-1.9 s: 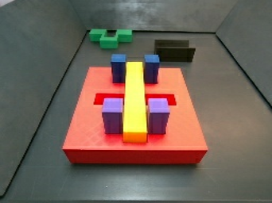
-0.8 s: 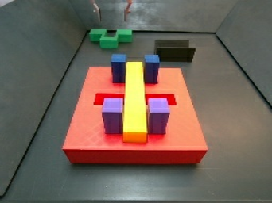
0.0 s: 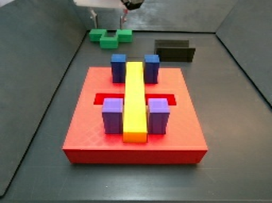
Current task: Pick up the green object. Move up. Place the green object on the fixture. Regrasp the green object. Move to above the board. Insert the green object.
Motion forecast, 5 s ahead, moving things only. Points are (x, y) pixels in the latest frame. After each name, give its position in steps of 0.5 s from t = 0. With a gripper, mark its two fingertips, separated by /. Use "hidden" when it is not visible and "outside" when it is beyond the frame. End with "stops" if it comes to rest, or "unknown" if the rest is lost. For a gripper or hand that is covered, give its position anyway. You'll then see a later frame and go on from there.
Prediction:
gripper: (121, 28)/(97, 27) (119, 33)/(96, 31) (118, 39)/(96, 38) (118, 43)/(96, 41) (118, 43)/(96, 42) (117, 45)/(95, 42) (118, 44)/(96, 42) (118, 44)/(95, 42) (112, 43)/(102, 43) stops

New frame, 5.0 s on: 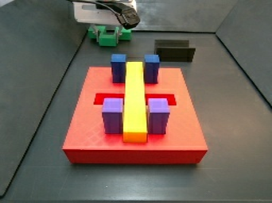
green arch-shaped block: (109, 36) (108, 36) (114, 30) (120, 24) (125, 17) hidden hidden hidden hidden (180, 4) (181, 17)
gripper: (112, 41)/(102, 41) (112, 41)/(102, 41) (110, 29)/(99, 28) (115, 26)/(105, 26) (131, 22)/(120, 23) (147, 14)/(135, 16) outside outside outside outside (191, 7)/(178, 9)

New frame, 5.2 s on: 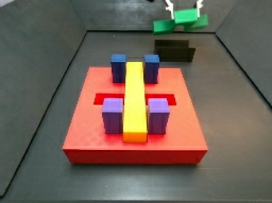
green arch-shaped block: (181, 22) (181, 30) (181, 37) (179, 40) (177, 41) (174, 42) stops
gripper: (191, 16)/(178, 17) (191, 29)/(178, 30) (192, 34)/(179, 34) (187, 37)/(174, 36) (185, 39)/(172, 38) (196, 26)/(167, 27) (204, 8)/(173, 11) (211, 6)/(180, 7) (210, 4)/(181, 5) (208, 1)/(179, 1) (206, 3)/(177, 1)

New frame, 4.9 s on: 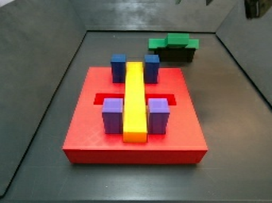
gripper: (206, 2)/(178, 0) (205, 14)/(176, 10) (199, 26)/(171, 23) (195, 32)/(166, 28) (189, 41)/(162, 38) (189, 40)/(162, 37) (188, 44)/(162, 40) (187, 43)/(162, 40) (181, 42)/(169, 41) (181, 42)/(169, 40) (183, 41)/(171, 40)

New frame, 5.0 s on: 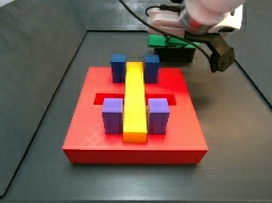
green arch-shaped block: (175, 39) (173, 40) hidden hidden hidden hidden hidden hidden (139, 5) (139, 18) (139, 31)
gripper: (183, 41)/(171, 40) (184, 34)/(171, 33) outside outside outside outside outside outside outside outside (151, 17)/(125, 18)

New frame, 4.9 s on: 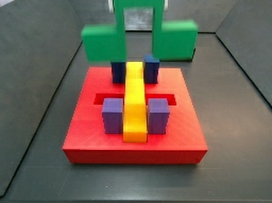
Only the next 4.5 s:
green arch-shaped block: (139, 28) (139, 44) (137, 60) (135, 71) (137, 76) (136, 77) (135, 78) (136, 78) (135, 81) (136, 91)
gripper: (152, 7)/(124, 8) (148, 33)/(123, 35) (149, 47)/(125, 48) (146, 61)/(124, 61) (149, 64)/(128, 65) (148, 65)/(127, 66) (146, 69)/(125, 69) (146, 69)/(125, 68) (145, 70)/(125, 70) (147, 82)/(127, 82)

